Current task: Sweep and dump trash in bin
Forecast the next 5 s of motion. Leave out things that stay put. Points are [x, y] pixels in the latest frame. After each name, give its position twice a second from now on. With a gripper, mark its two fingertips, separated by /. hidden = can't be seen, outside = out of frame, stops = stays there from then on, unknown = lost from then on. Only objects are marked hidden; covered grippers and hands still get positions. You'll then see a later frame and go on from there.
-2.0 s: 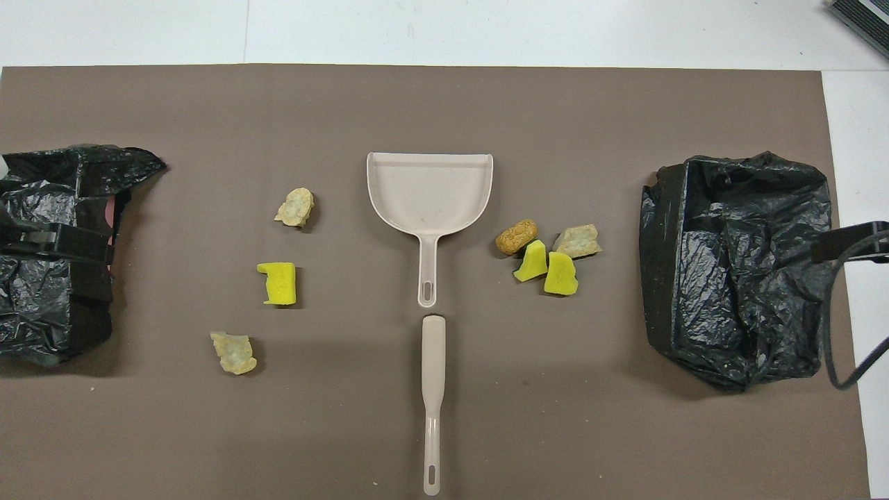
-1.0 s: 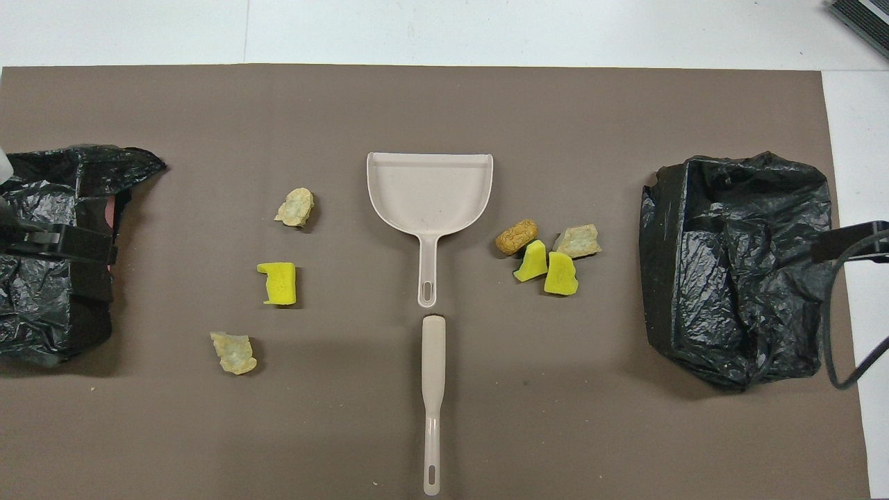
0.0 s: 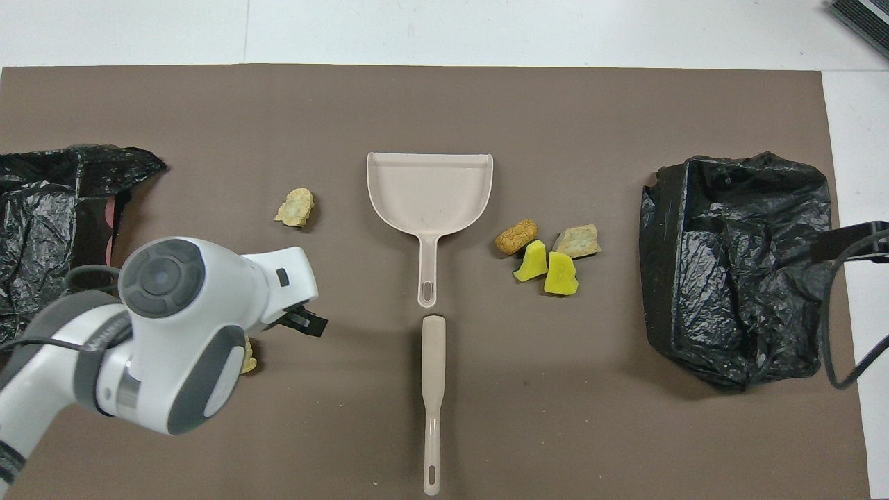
beige hand brush: [433, 400] [433, 400] [433, 400] [433, 400] [433, 400] [433, 401] [424, 401] [386, 390] [302, 364] [230, 362] [219, 383]
robot's left gripper: [319, 322]/[270, 299] [408, 378]/[358, 358] [463, 427]/[412, 408] [456, 434]/[407, 416] [447, 431]/[413, 418] [443, 431]/[413, 420] [431, 428]/[417, 423] [403, 417]/[387, 416] [319, 386]/[303, 390] [241, 376]/[225, 383] [227, 424]/[211, 432]
robot's right gripper: outside/[818, 251] outside/[818, 252] outside/[817, 252] outside/[817, 253] outside/[818, 257] outside/[817, 260] outside/[817, 262] [845, 261]/[766, 263] [666, 224]/[601, 218] [516, 232]/[463, 221] [461, 250]/[410, 245]

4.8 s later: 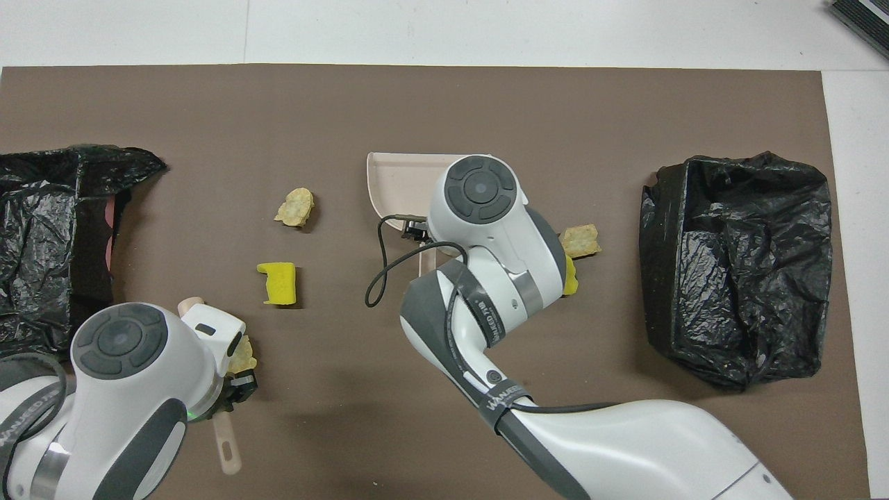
beige dustpan: [429, 206] [428, 206] [423, 205] [412, 208] [421, 251] [408, 282] [397, 292] [396, 293] [394, 293] [395, 294] [398, 301]
beige hand brush: [211, 383] [226, 383] [244, 373] [262, 348] [264, 333] [244, 292] [236, 248] [251, 236] [300, 285] [318, 330] [272, 343]
rounded pale bread piece: [294, 207] [294, 207] [294, 207] [294, 207] [294, 207] [294, 207] [294, 207] [302, 211] [343, 251] [373, 287] [369, 296]
angular pale bread piece: [233, 353] [244, 342] [261, 326] [294, 306] [301, 305] [299, 304] [299, 304] [299, 304] hidden hidden [310, 329]
notched yellow sponge piece: [278, 282] [278, 282] [281, 278] [296, 265] [313, 259] [315, 258] [315, 258] [315, 258] [344, 294] [375, 329] [383, 336]
robot's left gripper: [227, 402]/[211, 408] [240, 421]/[225, 429] [263, 387]/[248, 393] [271, 370]/[256, 369] [268, 358]/[253, 356] [240, 319]/[225, 316] [237, 256]/[223, 251] [257, 269]/[245, 263] [321, 342]/[308, 337] [341, 354]/[328, 353] [269, 361]/[254, 362]
robot's right gripper: [473, 244]/[422, 236] [457, 255]/[406, 254] [441, 266]/[424, 267] [467, 256]/[453, 265] [501, 271]/[494, 287] [477, 297]/[473, 314] [471, 303]/[466, 320] stops

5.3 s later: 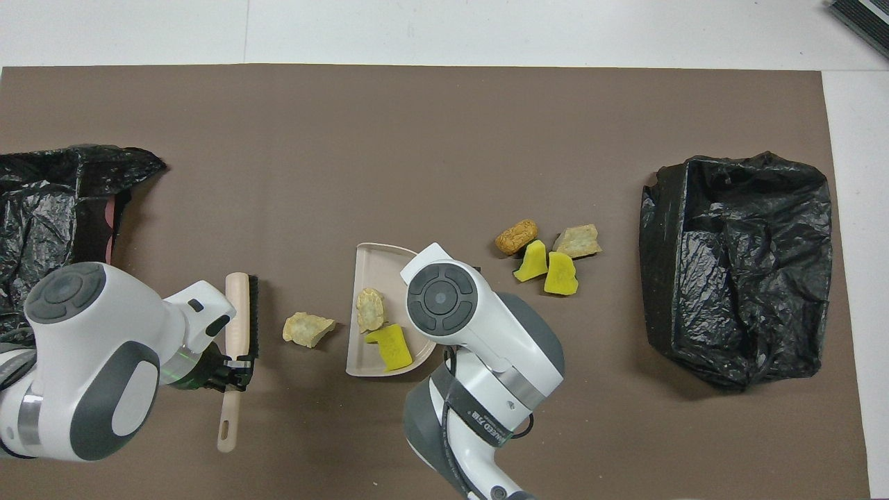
beige dustpan: [403, 311] [404, 314] [404, 314] [410, 308] [485, 279] [635, 250] [751, 267] [817, 293] [818, 288] [811, 282] [644, 237]
beige hand brush: [233, 358] [306, 371] [359, 378] [351, 370] [329, 361] [351, 380] [378, 403] [383, 412] stops
rounded pale bread piece: [369, 308] [382, 308] [405, 302] [418, 291] [499, 258] [657, 228] [747, 239] [749, 254] [713, 257] [718, 258] hidden
angular pale bread piece: [308, 329] [342, 322] [386, 312] [398, 307] [471, 277] [618, 251] [713, 266] [728, 292] [697, 293] [697, 293] hidden
notched yellow sponge piece: [390, 346] [398, 348] [410, 346] [418, 339] [493, 313] [639, 295] [743, 308] [781, 325] [752, 322] [739, 325] hidden
robot's left gripper: [241, 381]/[226, 383] [336, 399]/[322, 399] [382, 404]/[368, 405] [337, 377]/[323, 379] [320, 371]/[306, 372] [377, 414]/[362, 415] [393, 435]/[375, 437] [410, 402]/[356, 411] [339, 309]/[284, 313] [240, 248]/[180, 249] [186, 237]/[121, 240]
robot's right gripper: [474, 303]/[473, 321] [476, 306]/[475, 324] [477, 307]/[476, 324] [488, 298]/[486, 315] [571, 278]/[566, 297] [790, 268]/[786, 289] outside outside outside outside [709, 299]/[690, 314]

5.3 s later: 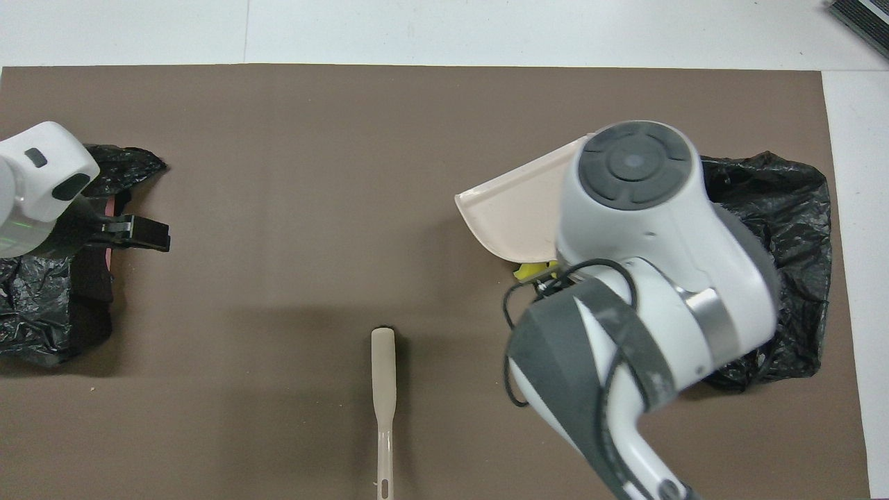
beige dustpan: [535, 208] [471, 187] [399, 189] [386, 190] [386, 190] [386, 190] [386, 190] [389, 189] [402, 186] [400, 175] [377, 170]
beige hand brush: [383, 412] [383, 412] [383, 412] [383, 412] hidden hidden [383, 412] [388, 412] [409, 409] [471, 390] [590, 304]
robot's left gripper: [153, 243]/[87, 244] [111, 273]/[38, 274] [101, 282]/[25, 281] [107, 277]/[32, 274] [161, 256]/[91, 247] [256, 246]/[196, 229] [354, 252]/[303, 235] [410, 263]/[360, 253] [398, 259]/[377, 255] [373, 239]/[356, 233] [300, 222]/[290, 207]
robot's right gripper: [578, 278]/[557, 285] [434, 243]/[415, 243] [397, 247]/[380, 248] [405, 241]/[364, 241] [408, 295]/[352, 301] [420, 402]/[367, 415] [418, 435]/[364, 450] [408, 437]/[374, 447] [409, 440]/[395, 445] [499, 415]/[483, 421] [618, 320]/[603, 325]

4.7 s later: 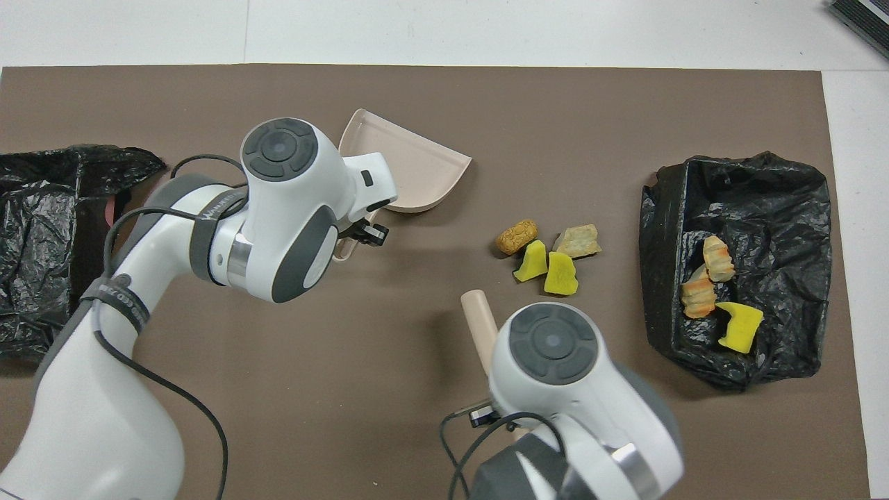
beige dustpan: [396, 169] [374, 175] [382, 211] [410, 265] [422, 272] [422, 271] [406, 260] [355, 235] [332, 228] [291, 228] [241, 227]
beige hand brush: [501, 379] [597, 295] [599, 280] [565, 281] [507, 288] [486, 286] [506, 271] hidden hidden hidden [414, 387]
brown nugget: [517, 236] [517, 236] [517, 236] [508, 236] [475, 234] [442, 229] [412, 215] [365, 191] [344, 183] [307, 182] [260, 179]
wedge-shaped pale bread piece: [578, 240] [577, 240] [570, 243] [543, 251] [487, 259] [448, 260] [419, 251] [372, 227] [351, 219] [313, 219] [265, 218]
small yellow sponge piece: [531, 261] [531, 261] [530, 261] [514, 263] [459, 271] [417, 275] [388, 263] [340, 237] [318, 231] [277, 231] [227, 230]
yellow sponge piece: [560, 275] [560, 275] [558, 278] [540, 285] [486, 296] [450, 303] [424, 300] [373, 274] [350, 268] [310, 270] [262, 271]
robot's left gripper: [346, 230]/[330, 221] [279, 221]/[273, 204] [295, 244]/[295, 225] [325, 275]/[324, 257] [342, 291]/[341, 273] [339, 289]/[337, 271] [298, 260]/[298, 243] [263, 242]/[263, 224] [241, 233]/[241, 215] [189, 238]/[190, 220] [81, 230]/[82, 209]
robot's right gripper: [547, 389]/[531, 395] [637, 293]/[621, 298] [627, 289]/[612, 291] [582, 301]/[568, 302] [508, 312]/[494, 313] [486, 303]/[471, 303] [530, 355]/[513, 356] [442, 406]/[426, 407] [421, 408]/[406, 408] [420, 416]/[405, 416] [429, 405]/[385, 407]

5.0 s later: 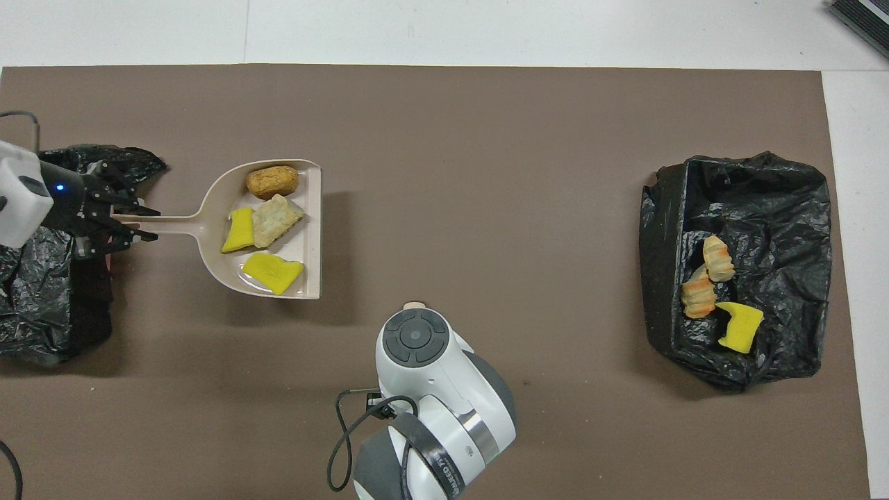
beige dustpan: [253, 228] [104, 225] [15, 244] hidden hidden [3, 226] [48, 229] [165, 226] [257, 213] [345, 203] [427, 196]
brown nugget: [272, 181] [120, 174] [21, 193] [9, 184] [47, 173] [49, 172] [49, 172] [49, 172] hidden hidden [49, 172]
wedge-shaped pale bread piece: [276, 219] [127, 217] [25, 237] [32, 235] [41, 239] [42, 239] hidden [42, 239] hidden hidden [42, 239]
small yellow sponge piece: [239, 231] [129, 222] hidden hidden hidden hidden hidden hidden hidden hidden hidden
yellow sponge piece: [274, 272] [130, 273] [36, 293] [5, 273] [16, 252] [17, 251] hidden [17, 251] hidden hidden [17, 251]
robot's left gripper: [91, 230]/[93, 209] outside outside outside outside outside outside [63, 244]/[58, 220] [224, 246]/[210, 228] [333, 239]/[315, 229] [419, 258]/[400, 253]
robot's right gripper: [429, 407]/[387, 408] [447, 343]/[395, 342] [572, 241]/[517, 235] [639, 224]/[578, 221] [784, 221]/[712, 217] outside/[826, 263] outside/[815, 264] stops

